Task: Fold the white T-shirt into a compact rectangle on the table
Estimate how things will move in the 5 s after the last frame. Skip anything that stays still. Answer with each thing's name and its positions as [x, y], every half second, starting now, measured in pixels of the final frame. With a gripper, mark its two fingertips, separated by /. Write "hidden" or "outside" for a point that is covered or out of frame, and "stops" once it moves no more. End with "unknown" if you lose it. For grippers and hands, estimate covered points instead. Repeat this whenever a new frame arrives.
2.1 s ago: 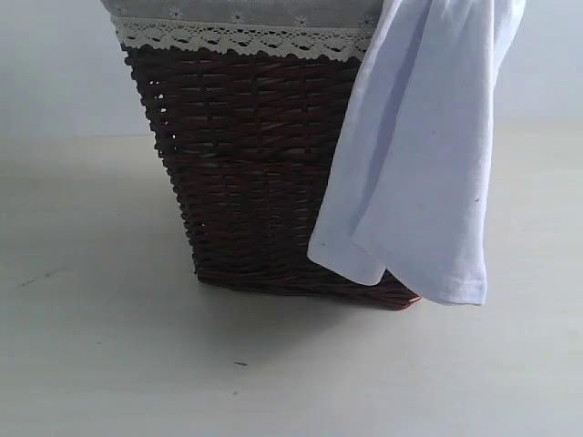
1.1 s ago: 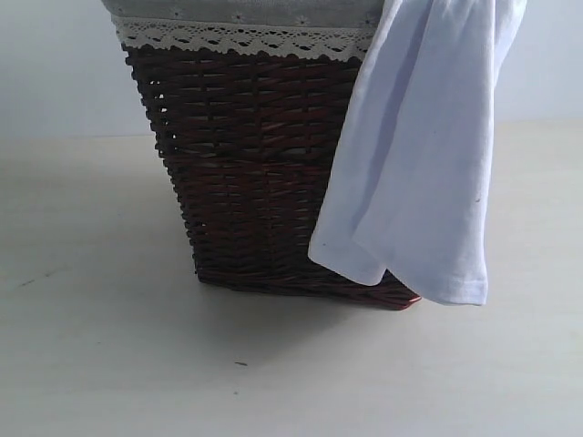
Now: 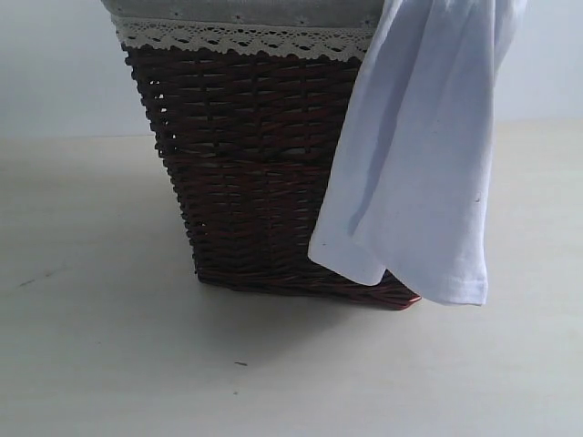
white T-shirt: [424, 157] [424, 157] [433, 148] [450, 130] [514, 44] hidden [457, 124] [342, 201] [273, 279] [245, 290] [249, 267]
dark wicker basket: [302, 144] [302, 144] [304, 139] [306, 132] [312, 132] [312, 132] [312, 132] [312, 132] [312, 132] [309, 123] [307, 109]
robot's right gripper: outside outside [432, 45]/[487, 25] [478, 9]/[485, 6] outside outside outside outside [224, 112]/[230, 104] [276, 160]/[279, 152] [283, 88]/[287, 82]

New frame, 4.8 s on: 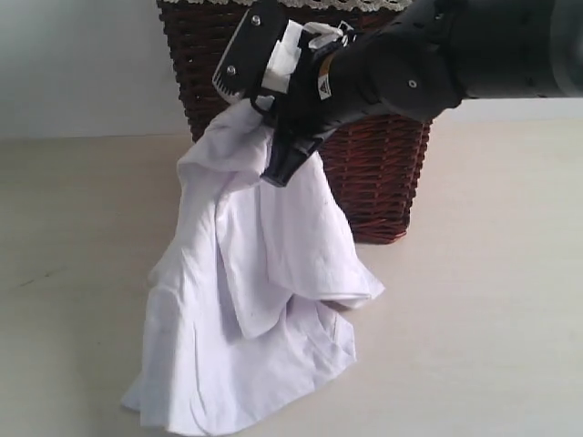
white T-shirt: [244, 282] [255, 250] [291, 248] [299, 228] [197, 204] [135, 235] [236, 339] stops
dark wicker basket: [305, 112] [310, 106] [314, 100] [322, 99] stops
robot's right gripper: [272, 117]/[276, 110] [299, 94]/[303, 88] [349, 111]/[353, 106] [343, 81]/[348, 77] outside [181, 183]/[185, 176] [307, 252]/[320, 206] [200, 312]/[213, 259] [188, 179]/[189, 179] [331, 230]/[333, 226] [337, 320]/[359, 286]

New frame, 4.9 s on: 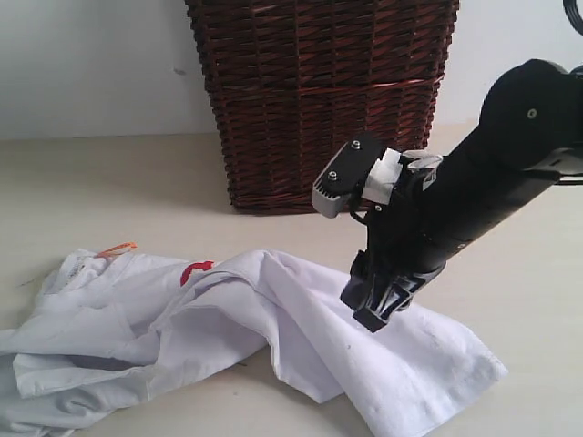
white T-shirt: [233, 341] [237, 333] [241, 325] [293, 302] [329, 290] [321, 298] [322, 297] [336, 287] [350, 275] [338, 283] [332, 287]
robot's left gripper: outside [58, 187]/[59, 187] [81, 206]/[82, 207] [108, 240]/[108, 240] [125, 253]/[125, 253] [129, 255]/[130, 255] [130, 254]/[130, 254] [130, 254]/[130, 254] [139, 262]/[139, 263] [203, 248]/[237, 282] [239, 271]/[253, 292]
robot's right gripper: [342, 309]/[362, 273] [313, 350]/[327, 326] [336, 270]/[336, 269] [429, 147]/[430, 146] [493, 167]/[532, 149] [463, 190]/[511, 174] [465, 260]/[510, 247] [525, 173]/[527, 172] [536, 117]/[551, 110] [515, 155]/[557, 139] [510, 174]/[550, 156]

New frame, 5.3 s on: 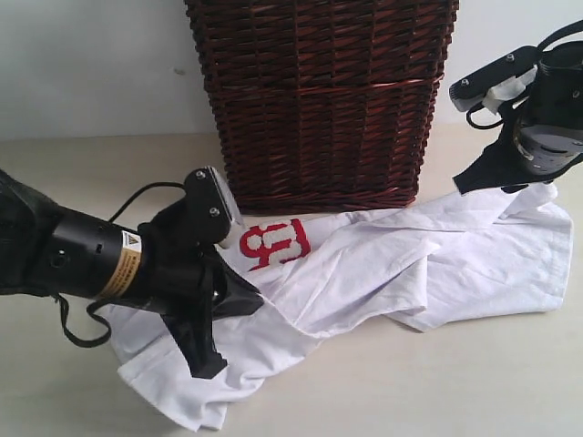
white T-shirt: [332, 287] [355, 319] [352, 328] [349, 337] [341, 340] [316, 321] [282, 297] [254, 281] [255, 287] [250, 267] [249, 206]
robot's left gripper: [260, 304]/[261, 307] outside [222, 377]/outside [148, 294]/[192, 322] [198, 361]/[227, 393] [190, 338]/[191, 339] [155, 4]/[157, 5] [205, 85]/[207, 87] [212, 94]/[213, 96] [168, 54]/[170, 56] outside
robot's right gripper: [509, 174]/[549, 156] [509, 174]/[549, 156] [509, 176]/[548, 157] [508, 177]/[548, 159] [507, 179]/[546, 161] [506, 180]/[545, 162] [508, 175]/[548, 157] [357, 213]/[374, 178] [351, 223]/[364, 192] [384, 190]/[384, 189] outside

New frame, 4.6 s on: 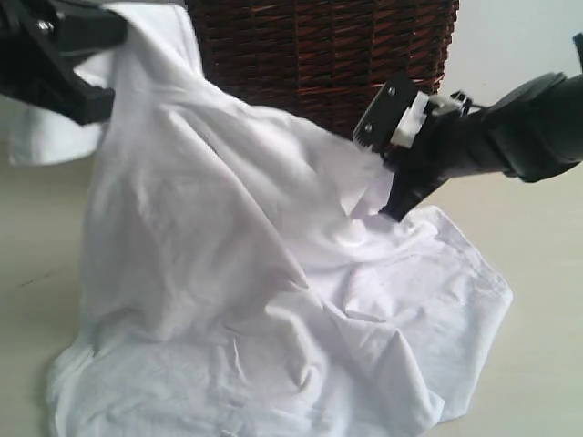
white T-shirt: [248, 259] [249, 192] [250, 125] [241, 249] [272, 342] [282, 357] [273, 357] [274, 355] [278, 346] [278, 346] [274, 340]
robot's left gripper: [112, 13]/[114, 14] outside outside outside [1, 341]/outside outside [151, 319]/[151, 319] [160, 309]/[161, 310] [161, 254]/[162, 254] [191, 220]/[191, 220] [208, 315]/[208, 315]
robot's right gripper: [393, 160]/[394, 158] outside outside [500, 73]/[501, 71] outside outside [474, 247]/[475, 246] [456, 307]/[457, 307] [442, 224]/[443, 224] [449, 216]/[450, 216] [453, 195]/[453, 195]

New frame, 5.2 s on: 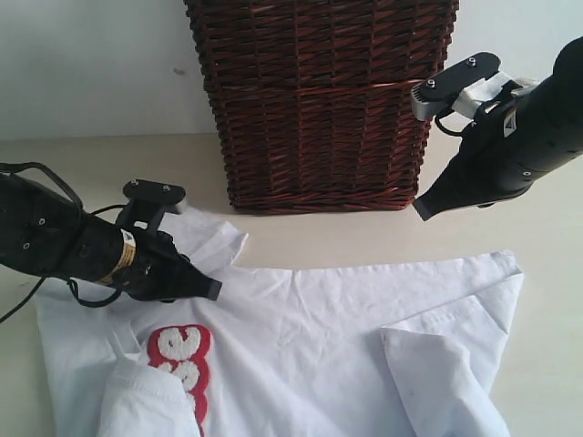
white T-shirt: [271, 337] [223, 320] [220, 319] [220, 319] [220, 319] [231, 317] [239, 317] [242, 319] [245, 319] [247, 319] [250, 319]
robot's left gripper: [196, 294]/[197, 294] [152, 245]/[152, 245] [167, 182]/[168, 183] [122, 257]/[135, 261] [137, 232]/[142, 234] [153, 203]/[156, 204] [151, 203]/[160, 205] [160, 206]/[169, 208] stops
robot's right gripper: [453, 196]/[454, 196] [454, 197]/[455, 197] [455, 199]/[456, 199] [431, 195]/[431, 194] [382, 236]/[382, 236] [425, 224]/[425, 223] [370, 226]/[385, 218] [426, 278]/[426, 278] [458, 291]/[459, 291] [446, 325]/[460, 320] [484, 321]/[486, 320]

